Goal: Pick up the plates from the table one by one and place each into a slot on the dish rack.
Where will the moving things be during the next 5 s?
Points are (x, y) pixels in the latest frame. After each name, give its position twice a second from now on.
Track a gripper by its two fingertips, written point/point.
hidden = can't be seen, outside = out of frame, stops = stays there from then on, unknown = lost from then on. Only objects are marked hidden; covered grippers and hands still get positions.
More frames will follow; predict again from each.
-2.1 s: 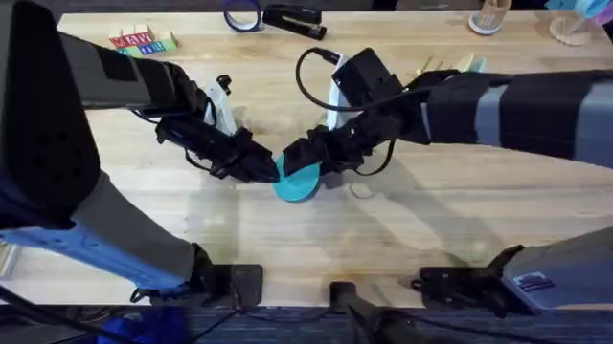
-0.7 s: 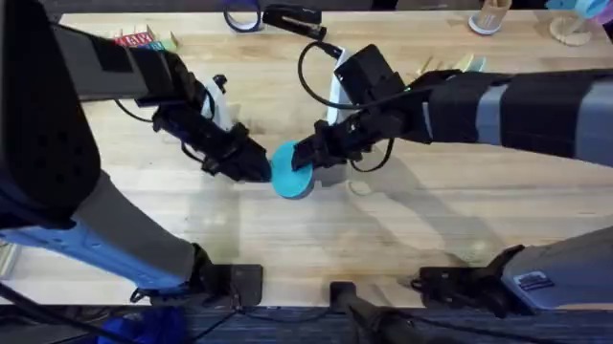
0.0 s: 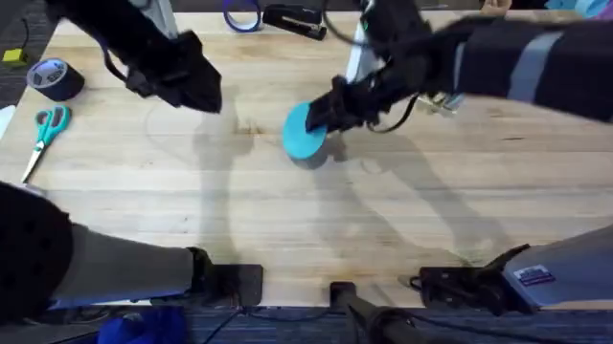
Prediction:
teal plate: (305, 130) (356, 29) (413, 25) (460, 37) (470, 42) (467, 54) (455, 69) (454, 71) (455, 58) (461, 41) (466, 40)
robot's left gripper: (215, 107)/(215, 107) (170, 68)/(222, 55) stops
robot's right gripper: (311, 129)/(311, 129) (365, 26)/(365, 26) (424, 24)/(424, 24) (480, 24)/(480, 24) (501, 27)/(501, 27) (482, 43)/(482, 43) (467, 59)/(467, 59) (465, 61)/(465, 61) (467, 52)/(467, 52) (478, 24)/(478, 24) (484, 25)/(484, 25)

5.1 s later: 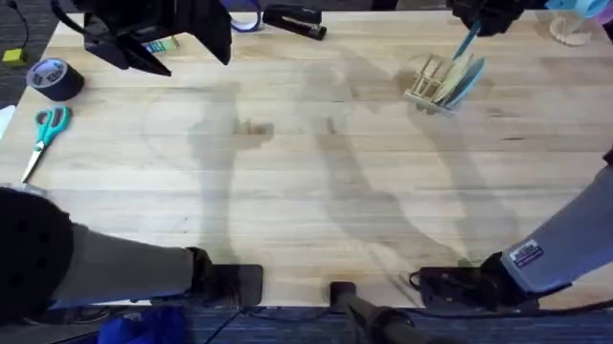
teal plate: (467, 40) (464, 46) (457, 55) (448, 66) (443, 72) stops
robot's right gripper: (483, 27)/(483, 27) (479, 31)/(479, 31) (469, 43)/(469, 43) (462, 51)/(462, 51) (451, 63)/(451, 63) (455, 63)/(455, 63) (454, 60)/(454, 60) (452, 59)/(457, 60) (445, 57)/(465, 61) (450, 41)/(479, 47) outside

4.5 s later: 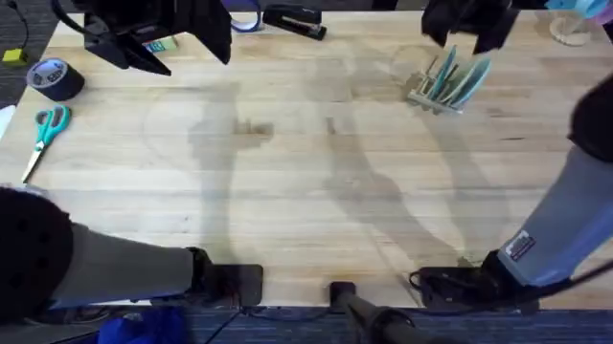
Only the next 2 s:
robot's right gripper: (450, 41)/(479, 47) outside outside outside outside

